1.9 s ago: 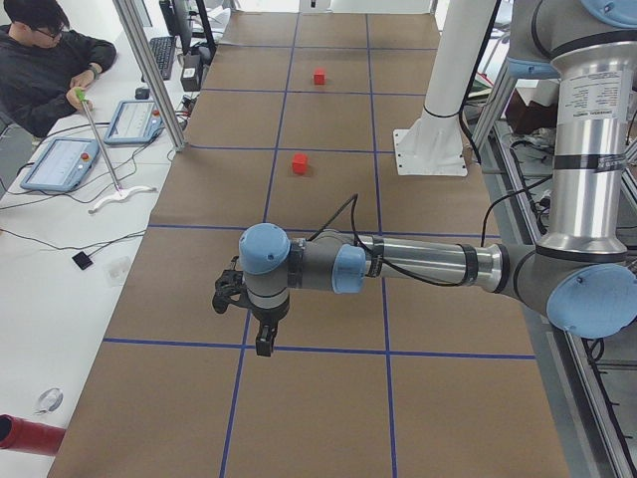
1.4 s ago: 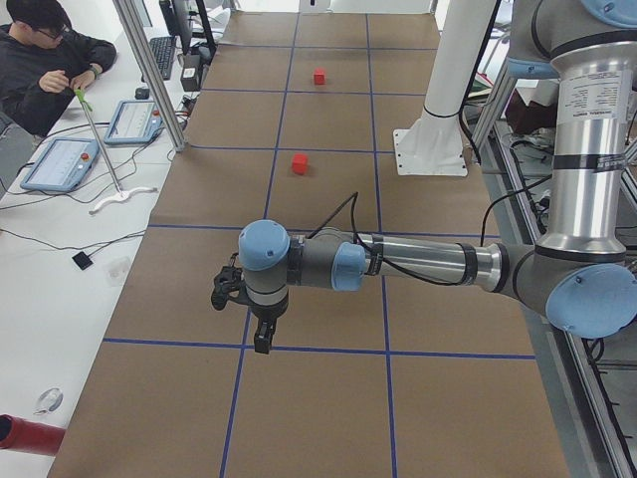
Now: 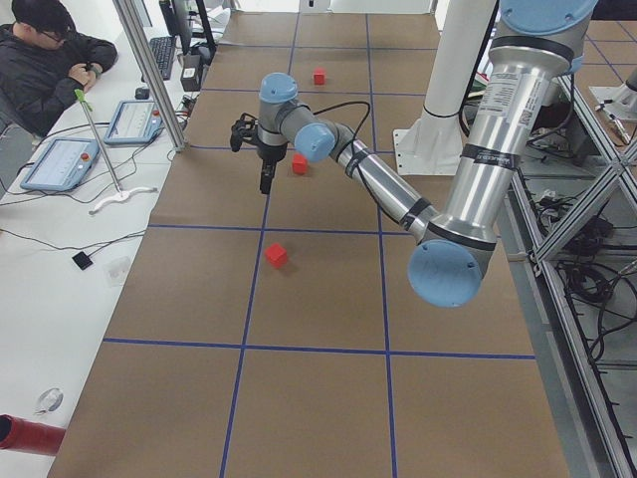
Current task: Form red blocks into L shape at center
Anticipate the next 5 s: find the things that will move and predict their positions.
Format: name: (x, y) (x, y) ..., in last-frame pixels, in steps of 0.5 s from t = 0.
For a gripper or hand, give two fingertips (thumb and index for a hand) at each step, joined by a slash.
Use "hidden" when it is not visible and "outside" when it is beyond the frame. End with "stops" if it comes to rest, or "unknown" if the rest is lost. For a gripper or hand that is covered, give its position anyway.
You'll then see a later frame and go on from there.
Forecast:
red cube: (300, 163) (300, 163) (300, 163) (300, 163) (300, 163) (300, 163) (298, 156) (294, 144) (292, 139) (290, 143) (290, 144)
robot's left gripper: (266, 192)/(271, 169) (292, 158)/(296, 140) (292, 164)/(296, 147) (295, 167)/(299, 150) (297, 169)/(301, 153) (298, 172)/(302, 157) (299, 167)/(301, 158) (297, 148)/(298, 139) (291, 146)/(292, 137) stops

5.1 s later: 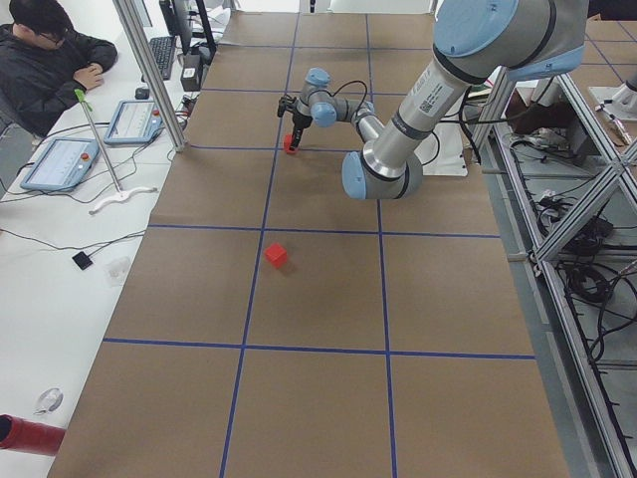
human hand on the right: (90, 67)/(85, 74) (90, 67)/(85, 74) (90, 67)/(85, 74) (90, 67)/(85, 74) (89, 65)/(84, 72) (78, 51)/(73, 53) (54, 19)/(48, 13) (54, 12)/(47, 5) (57, 11)/(49, 4) (60, 10)/(52, 4) (62, 9)/(54, 3)
robot's left gripper: (291, 150)/(293, 142) (293, 151)/(296, 138) (284, 137)/(288, 121) (273, 149)/(276, 130) (258, 174)/(264, 152) (252, 180)/(258, 158) (252, 181)/(258, 159) (252, 183)/(258, 161) (252, 184)/(258, 162) (252, 186)/(258, 164) (255, 194)/(261, 172)
robot's right gripper: (312, 13)/(312, 6) (312, 13)/(312, 6) (309, 12)/(307, 5) (312, 30)/(311, 25) (317, 60)/(316, 52) (320, 70)/(318, 62) (321, 76)/(320, 67) (324, 80)/(322, 71) (323, 82)/(321, 75) (320, 80)/(320, 74) (313, 73)/(313, 68)

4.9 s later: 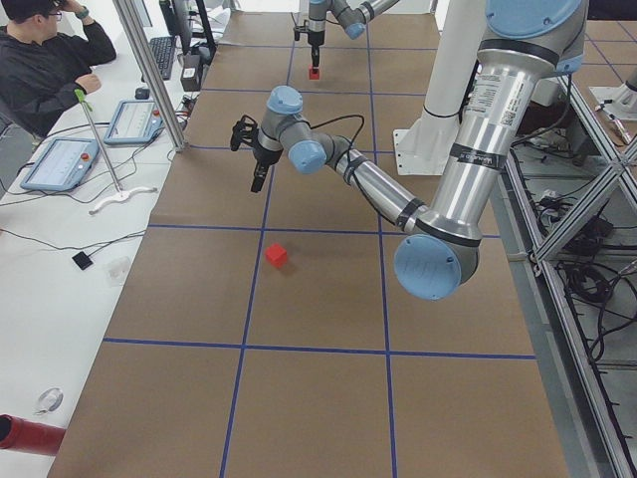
red cube: (314, 72) (324, 91) (334, 110) (327, 122) (317, 132) (308, 142) (303, 144) stops
robot's left gripper: (254, 191)/(260, 169) (258, 207)/(264, 184) (257, 228)/(263, 203) (261, 246)/(268, 219) (261, 244)/(267, 217) stops
robot's right gripper: (314, 74)/(314, 69) (310, 77)/(308, 73) (331, 110)/(328, 105) (334, 141)/(333, 133) (319, 147)/(319, 139) (307, 147)/(308, 139) (301, 149)/(303, 141) stops

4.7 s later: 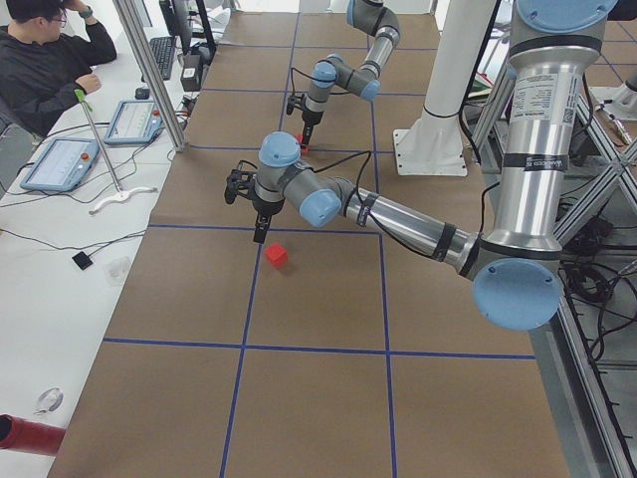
red cube: (276, 255) (276, 255) (276, 255) (276, 255) (276, 255) (276, 255) (276, 255) (276, 255) (276, 255) (274, 253) (270, 223)
robot's left gripper: (258, 240)/(265, 213) (258, 240)/(265, 214) (259, 243)/(265, 216) (267, 245)/(265, 218) (282, 248)/(272, 226) (277, 256)/(264, 236) (275, 260)/(261, 240) (275, 263)/(261, 244) (278, 265)/(264, 247) (277, 266)/(266, 251) (266, 251)/(258, 240)
robot's right gripper: (301, 148)/(303, 140) (300, 148)/(303, 137) (294, 143)/(297, 130) (284, 125)/(288, 114) (277, 101)/(280, 91) (276, 97)/(279, 87) stops

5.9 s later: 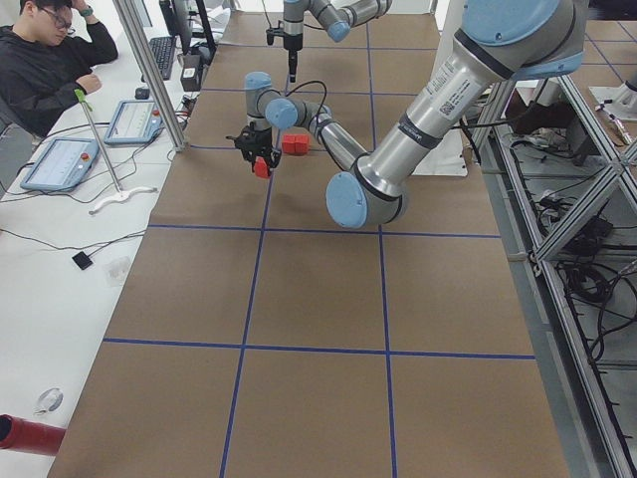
red cube: (263, 167) (270, 153) (274, 151) (278, 151) (281, 150) (284, 149) (286, 148) stops
human hand on the right: (73, 6)/(65, 0) (69, 6)/(61, 0) (65, 7)/(57, 0) (61, 8)/(53, 1) (60, 8)/(52, 1) (63, 7)/(55, 0) (66, 7)/(58, 0) (68, 6)/(60, 0) (69, 6)/(61, 0) (67, 13)/(60, 9) (60, 33)/(54, 34)
robot's left gripper: (269, 175)/(256, 172) (277, 158)/(264, 157) (285, 158)/(273, 157) (286, 158)/(273, 157) (288, 157)/(275, 156) (291, 154)/(278, 153) stops

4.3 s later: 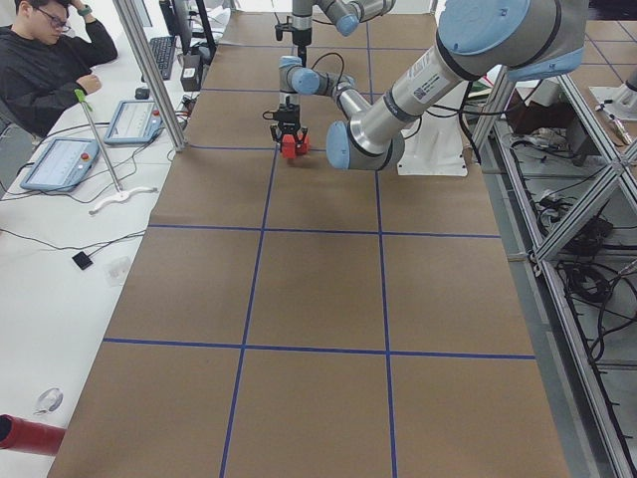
human hand on the right: (70, 6)/(62, 0) (62, 26)/(56, 25) (55, 46)/(51, 50) (55, 66)/(52, 73) (69, 81)/(65, 89) (69, 80)/(65, 88) stops

